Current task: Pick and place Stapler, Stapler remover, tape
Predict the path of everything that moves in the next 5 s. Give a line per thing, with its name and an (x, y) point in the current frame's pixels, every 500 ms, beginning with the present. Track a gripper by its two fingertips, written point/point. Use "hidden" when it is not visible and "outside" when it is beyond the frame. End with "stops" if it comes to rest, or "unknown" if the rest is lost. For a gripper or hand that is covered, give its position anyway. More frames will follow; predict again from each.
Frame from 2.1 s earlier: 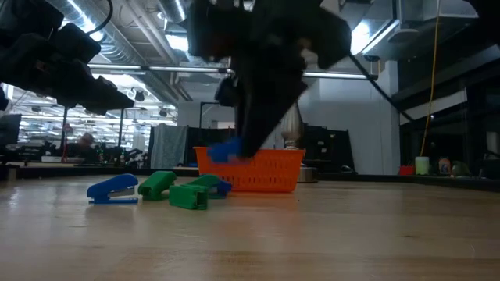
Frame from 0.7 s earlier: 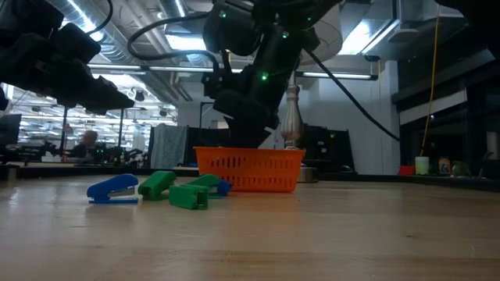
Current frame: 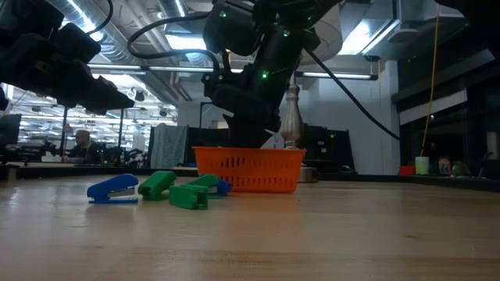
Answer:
green mini stapler: (203, 187) (203, 187) (203, 187) (203, 187) (203, 187) (202, 188) (205, 166) (209, 143) (210, 120) (226, 135) (232, 151)
right gripper: (239, 171)/(231, 166) (236, 143)/(229, 137) (230, 121)/(224, 115) (212, 128)/(209, 123) (210, 158)/(206, 154) (205, 185)/(200, 180) (209, 166)/(205, 161) (213, 147)/(210, 142) (213, 121)/(210, 117) (228, 136)/(226, 132) (232, 150)/(231, 147)

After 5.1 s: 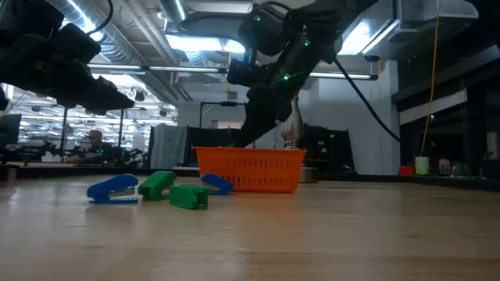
right gripper: (233, 153)/(231, 149) (228, 149)/(227, 145) (227, 160)/(225, 156) (226, 160)/(224, 156) (226, 160)/(224, 156) (227, 160)/(226, 156) (230, 161)/(227, 157) (226, 156)/(224, 152) (220, 151)/(217, 148) (216, 156)/(213, 152) (212, 161)/(209, 157)

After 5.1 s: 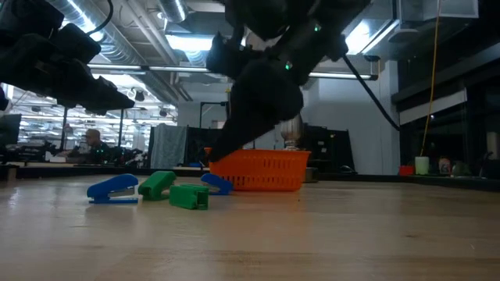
blue mini stapler: (217, 185) (220, 188) (226, 189) (230, 182) (233, 175) (233, 163) (233, 151) (233, 144) hidden hidden hidden
right gripper: (212, 162)/(208, 158) (210, 183)/(205, 179) (215, 185)/(211, 180) (216, 184)/(213, 179) (217, 180)/(215, 176) (221, 166)/(219, 161) (226, 151)/(224, 147) (226, 145)/(224, 141) (221, 153)/(217, 149) (205, 150)/(201, 146) (193, 129)/(186, 123)

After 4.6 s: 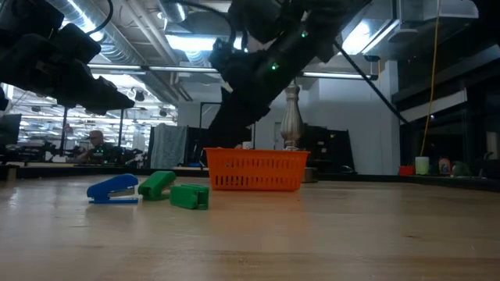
green mini stapler: (188, 197) (188, 197) (188, 197) (180, 197) (167, 197) (180, 191) (210, 176) (229, 148) (233, 123) (241, 136) (248, 154)
right gripper: (201, 149)/(197, 144) (191, 124)/(184, 117) (197, 161)/(188, 151) (189, 188)/(181, 177) (161, 201)/(155, 192) (157, 205)/(152, 196) (190, 189)/(186, 182) (212, 159)/(208, 153) (218, 130)/(215, 126) (229, 141)/(227, 137) (241, 158)/(237, 154)

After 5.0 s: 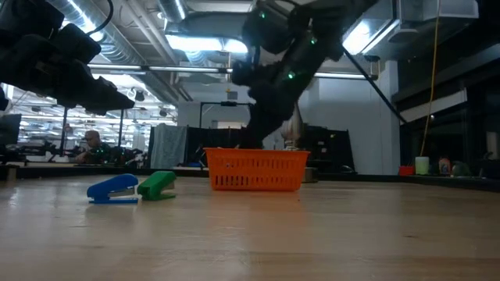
green mini stapler: (157, 186) (157, 186) (157, 186) (157, 186) (157, 186) (157, 186) (157, 186) (157, 186) (165, 189) (242, 211) (309, 230)
blue mini stapler: (112, 190) (112, 190) (112, 190) (112, 190) (112, 190) (112, 190) (112, 190) (112, 190) (105, 189) (89, 189) (84, 189)
yellow staple remover: hidden hidden hidden hidden hidden hidden hidden hidden hidden (157, 187) (159, 167)
right gripper: (239, 157)/(236, 153) (259, 173)/(256, 168) (257, 170)/(251, 164) (248, 154)/(244, 149) (230, 131)/(226, 126) (211, 114)/(207, 110) (194, 116)/(190, 112) (170, 140)/(165, 134) (157, 170)/(152, 164) (155, 192)/(151, 186) (156, 173)/(152, 167)

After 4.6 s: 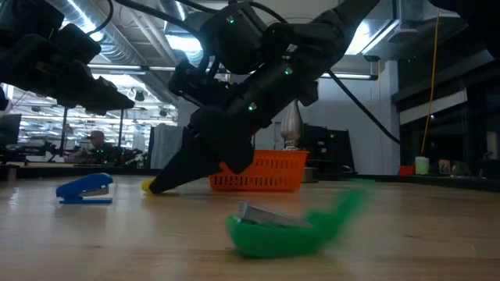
green mini stapler: (295, 226) (314, 232) (332, 237) (339, 240) stops
yellow staple remover: (157, 187) (160, 160) (164, 133) (185, 124) (219, 127) (253, 130) (264, 162) (262, 179) stops
right gripper: (154, 194)/(149, 188) (157, 166)/(152, 160) (160, 138)/(156, 132) (181, 128)/(178, 123) (215, 131)/(212, 126) (249, 134)/(247, 130) (256, 158)/(255, 155) (254, 159)/(252, 154) (247, 145)/(244, 139) (247, 136)/(241, 128) (230, 81)/(226, 73)

